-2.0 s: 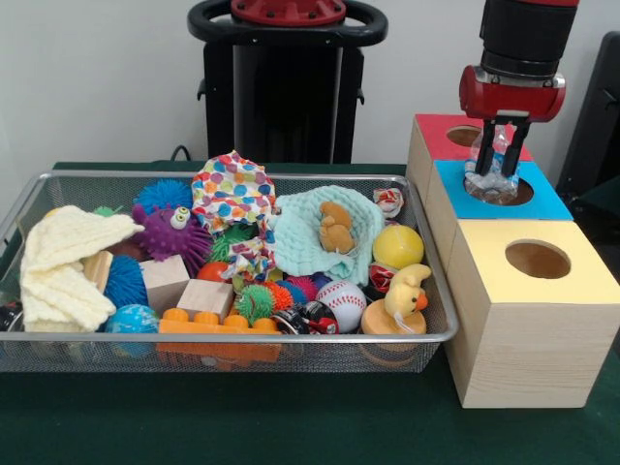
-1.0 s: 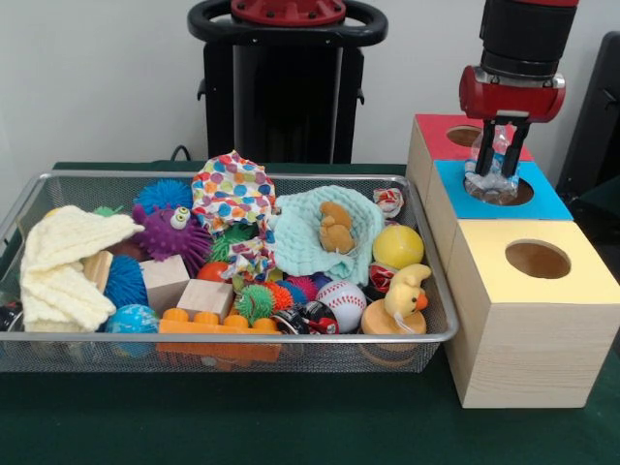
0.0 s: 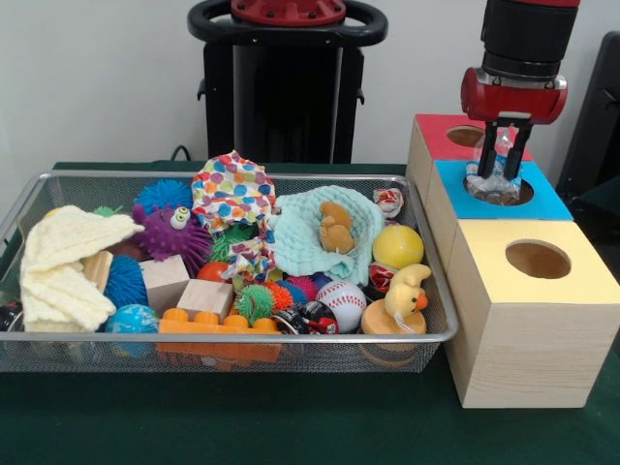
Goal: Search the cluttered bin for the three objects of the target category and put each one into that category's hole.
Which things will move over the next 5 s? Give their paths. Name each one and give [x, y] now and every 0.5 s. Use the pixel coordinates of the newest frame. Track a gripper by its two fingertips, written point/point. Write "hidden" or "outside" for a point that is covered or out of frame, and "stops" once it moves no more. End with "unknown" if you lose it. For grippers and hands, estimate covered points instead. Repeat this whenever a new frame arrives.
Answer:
gripper: [496, 175]/[487, 175] [496, 175]/[487, 175] [497, 176]/[488, 175] [497, 176]/[488, 175] [497, 176]/[488, 175] [499, 176]/[487, 175] [507, 179]/[473, 178] [504, 182]/[470, 180] [506, 180]/[472, 178] [515, 158]/[481, 157] [502, 150]/[465, 148]

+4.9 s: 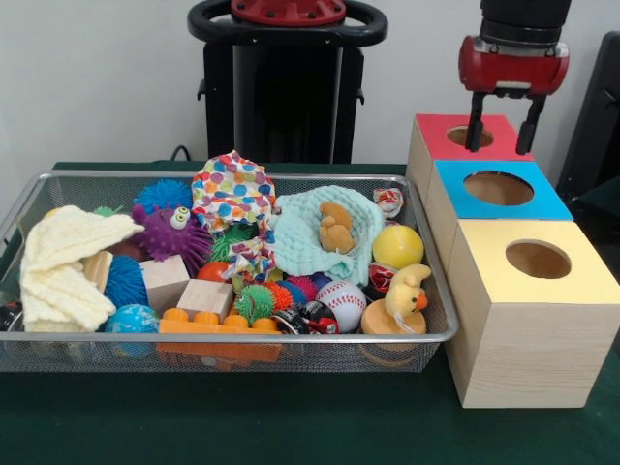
gripper: [508, 150]/[472, 148] [454, 151]/[415, 147] [415, 153]/[376, 149] [394, 158]/[354, 154] [371, 162]/[331, 160] [359, 169]/[320, 168] [349, 175]/[309, 175] [341, 179]/[301, 180] [343, 192]/[305, 194] [333, 200]/[297, 203] [320, 207]/[284, 210]

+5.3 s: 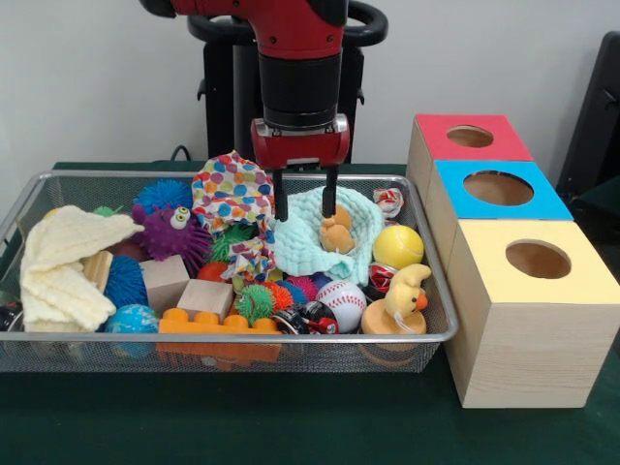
gripper: [321, 214]/[287, 218] [329, 223]/[297, 228] [334, 232]/[303, 238] [335, 234]/[304, 239] [325, 236]/[314, 238] [319, 237]/[319, 237] [317, 235]/[317, 235] [298, 224]/[298, 224] [290, 225]/[290, 225] [308, 225]/[277, 230] [308, 225]/[275, 230]

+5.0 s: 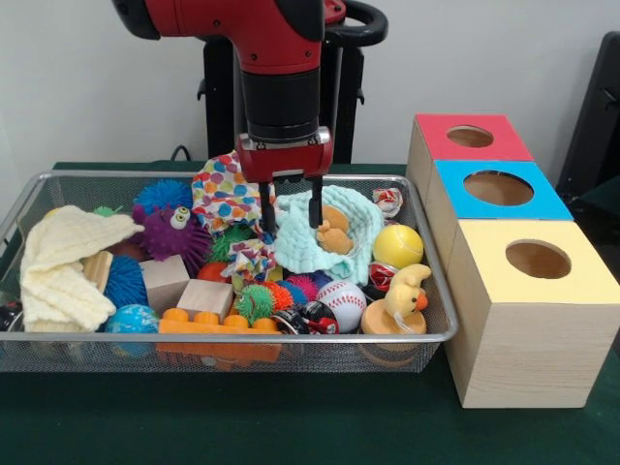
mint green cloth: [326, 232] [327, 232] [327, 232] [328, 233] [329, 233] [330, 233] [333, 233] [333, 233] [330, 230] [318, 228] [307, 232]
small crumpled polka-dot paper: [250, 260] [250, 259] [252, 260] [254, 259] [261, 258] [261, 258] [267, 255] [268, 254] [259, 249] [231, 246] [213, 257]
gripper: [308, 225]/[275, 230] [304, 223]/[270, 228] [297, 221]/[262, 225] [302, 226]/[269, 231] [307, 232]/[276, 238] [308, 234]/[277, 241] [292, 238]/[292, 238] [292, 238]/[292, 238] [286, 227]/[286, 227] [259, 210]/[259, 210] [244, 221]/[244, 221]

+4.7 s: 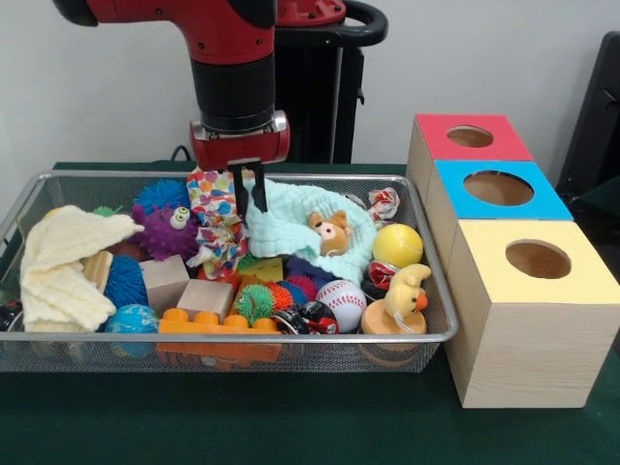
mint green cloth: [311, 229] [305, 235] [296, 248] [288, 256] [272, 257] [254, 254] [244, 250] [237, 248] [241, 255] stops
small brown plush bear: [330, 233] [328, 237] [316, 248] [305, 256] [294, 258] [278, 259] [269, 258] [263, 257] [268, 258] stops
small crumpled polka-dot paper: [219, 249] [209, 262] [198, 276] [186, 282] [164, 284] [145, 286] [137, 285] [131, 284] [138, 291] stops
blue marbled ball: [133, 330] [133, 330] [133, 330] [133, 330] [132, 331] [129, 332] [128, 333] [127, 333] [120, 337] stops
gripper: [251, 214]/[251, 214] [240, 228]/[240, 228] [235, 244]/[235, 244] [225, 255]/[225, 255] [202, 256]/[202, 256] [179, 254]/[179, 254] [171, 250]/[171, 250] [163, 248]/[163, 248] [178, 242]/[140, 253] [177, 242]/[138, 253] [175, 237]/[136, 248]

